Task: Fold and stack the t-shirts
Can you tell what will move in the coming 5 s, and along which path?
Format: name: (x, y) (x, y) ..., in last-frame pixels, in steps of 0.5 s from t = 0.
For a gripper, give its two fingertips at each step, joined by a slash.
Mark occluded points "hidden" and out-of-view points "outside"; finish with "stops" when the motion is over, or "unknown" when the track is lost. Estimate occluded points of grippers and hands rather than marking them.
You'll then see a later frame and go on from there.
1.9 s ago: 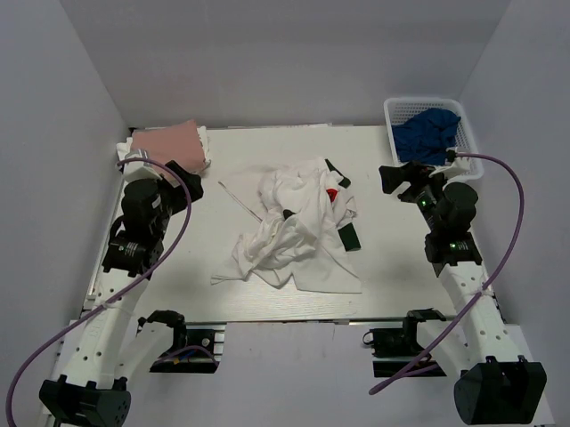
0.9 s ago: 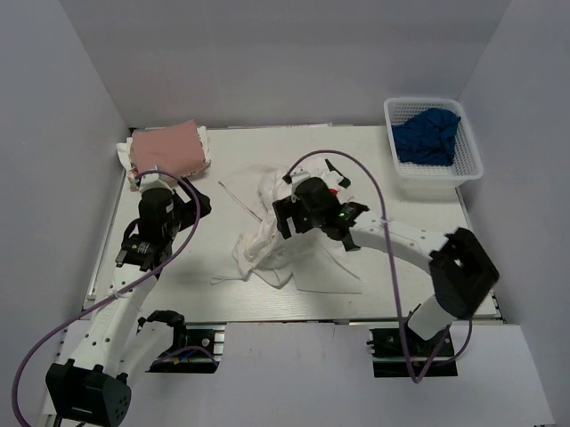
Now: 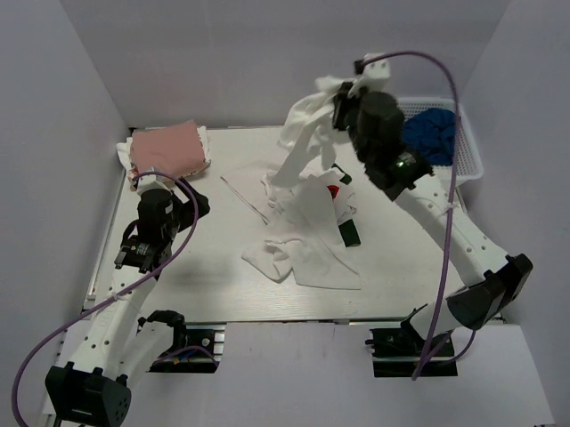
plain white t-shirt: (313, 121) (399, 109) (424, 134) (424, 143) stops
white t-shirt with red print: (306, 227) (306, 227) (306, 227) (306, 227) (308, 190) (359, 112) (453, 102) (439, 138) stops
robot's left gripper: (180, 213)/(205, 198) (180, 214)/(204, 199) (181, 216)/(205, 201) (184, 215)/(209, 201) (184, 216)/(209, 201) (185, 216)/(209, 201) (188, 204)/(213, 190) (200, 186)/(224, 174) (215, 189)/(237, 180) (240, 172)/(240, 172) (236, 188)/(236, 188)
robot's right gripper: (336, 98)/(339, 98) (440, 34)/(444, 35) (414, 115)/(443, 120) (299, 202)/(324, 192) (314, 180)/(316, 180) (382, 61)/(385, 61) (474, 77)/(477, 78) (425, 128)/(453, 133) (340, 163)/(368, 159) (310, 240)/(334, 231) (310, 247)/(331, 241)

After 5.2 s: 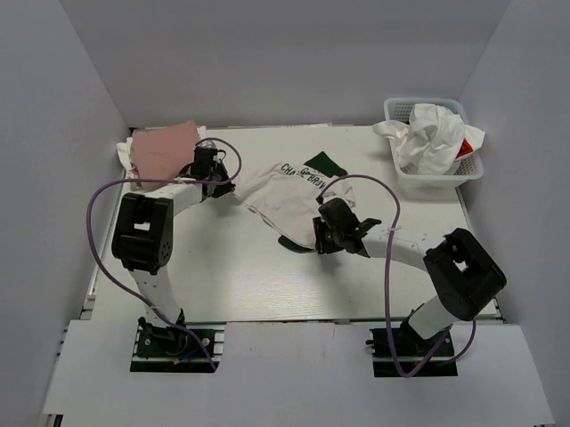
Charlie Brown t-shirt with green sleeves: (300, 199) (297, 201) (290, 171) (287, 160) (291, 196) (298, 236) (296, 233) (297, 232) (306, 224) (300, 227) (299, 225)
robot's left gripper: (233, 188)/(233, 188) (218, 166)/(218, 166) (168, 97)/(168, 97) (70, 75)/(70, 75) (171, 36)/(171, 36) (230, 155)/(252, 148) (227, 170)/(252, 162) (221, 234)/(245, 223) (246, 163)/(268, 156) (269, 145)/(289, 139) (245, 157)/(270, 153)
robot's right gripper: (317, 246)/(324, 245) (341, 212)/(341, 212) (397, 118)/(397, 118) (489, 79)/(489, 79) (411, 47)/(411, 47) (354, 145)/(379, 143) (329, 149)/(352, 147) (332, 176)/(355, 178) (343, 225)/(367, 232) (317, 262)/(343, 261) (334, 220)/(360, 226)

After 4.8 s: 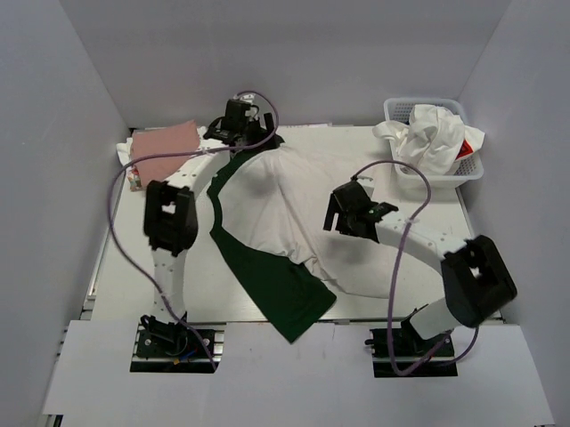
Charlie Brown t-shirt with green sleeves: (299, 225) (299, 223) (298, 215) (290, 209) (288, 207) (288, 207) (288, 208) (288, 215) (290, 207) (290, 193) (291, 183)
robot's left gripper: (254, 149)/(278, 145) (239, 204)/(263, 199) (222, 189)/(246, 184) (219, 189)/(243, 186) (212, 272)/(237, 260) (236, 308)/(255, 299) (245, 313)/(245, 313) (235, 325)/(235, 325) (265, 242)/(265, 242) (252, 167)/(252, 167) (241, 145)/(241, 145)
robot's right gripper: (329, 225)/(355, 230) (343, 218)/(368, 225) (347, 205)/(371, 210) (340, 199)/(366, 201) (349, 219)/(374, 227) (365, 247)/(391, 258) (376, 267)/(382, 270) (389, 276)/(389, 276) (381, 249)/(381, 249) (378, 202)/(378, 202) (386, 188)/(386, 188)

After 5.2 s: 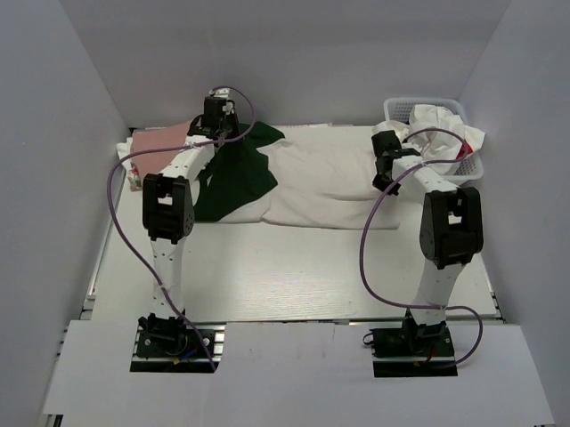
Charlie Brown t-shirt with green sleeves: (292, 180) (290, 179) (291, 186) (291, 225) (287, 245) stops
robot's left gripper: (240, 136)/(240, 136) (222, 147)/(244, 141) (224, 190)/(245, 182) (211, 254)/(234, 241) (206, 192)/(232, 182) (233, 157)/(255, 161) (254, 172)/(254, 172) (269, 160)/(269, 160) (243, 134)/(267, 140) (221, 138)/(245, 136) (237, 151)/(237, 151)
robot's right gripper: (387, 192)/(387, 192) (366, 186)/(390, 197) (351, 203)/(375, 211) (359, 245)/(383, 257) (358, 214)/(384, 224) (354, 206)/(380, 213) (361, 204)/(387, 211) (361, 202)/(387, 210) (363, 203)/(389, 210) (369, 197)/(393, 208) (371, 187)/(395, 200)

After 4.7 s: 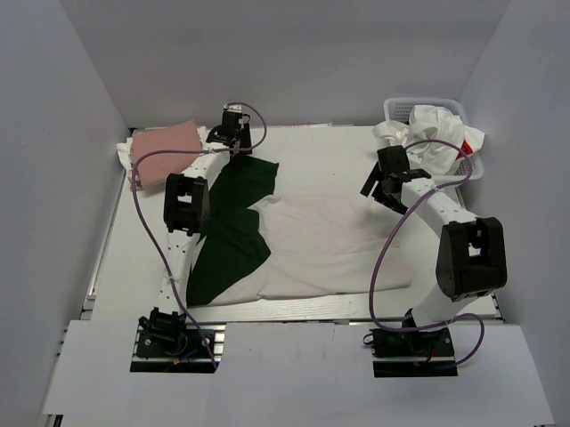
Charlie Brown t-shirt with green sleeves: (287, 241) (287, 241) (287, 241) (286, 240) (285, 236) (286, 240) (290, 250) (294, 257) (296, 259) (300, 246) (298, 228)
robot's left gripper: (230, 151)/(246, 149) (235, 153)/(235, 153) (232, 151)/(232, 151) (230, 149)/(230, 149) (228, 143)/(228, 143) (222, 167)/(222, 167) (216, 230)/(216, 230) (225, 282)/(225, 282) (219, 281)/(238, 268) (229, 250)/(249, 236) (260, 154)/(278, 143)
robot's right gripper: (370, 195)/(394, 208) (368, 185)/(392, 197) (365, 189)/(386, 200) (366, 182)/(386, 194) (370, 180)/(370, 180) (376, 186)/(376, 186) (382, 192)/(382, 192) (391, 213)/(393, 214) (380, 200)/(403, 213) (350, 210)/(374, 218) (329, 259)/(354, 263)

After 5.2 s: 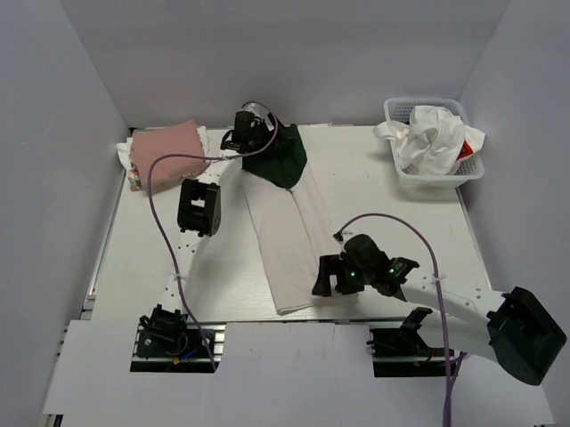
Charlie Brown t-shirt with green sleeves: (295, 222) (297, 220) (297, 220) (297, 220) (297, 220) (296, 212) (294, 195) (293, 184) (293, 182) (293, 181) (292, 174)
robot's left gripper: (278, 147)/(294, 137) (297, 146)/(311, 139) (284, 178)/(308, 176) (255, 304)/(278, 301) (274, 312)/(276, 312) (279, 294)/(279, 294) (281, 214)/(281, 214) (270, 187)/(270, 187) (250, 182)/(274, 174) (233, 229)/(257, 220) (230, 235)/(255, 225)
robot's right gripper: (313, 291)/(335, 288) (311, 298)/(332, 289) (329, 282)/(355, 281) (332, 295)/(357, 293) (339, 302)/(349, 302) (339, 289)/(339, 289) (328, 214)/(328, 214) (321, 181)/(321, 181) (306, 176)/(327, 179) (281, 198)/(302, 197) (277, 148)/(300, 150)

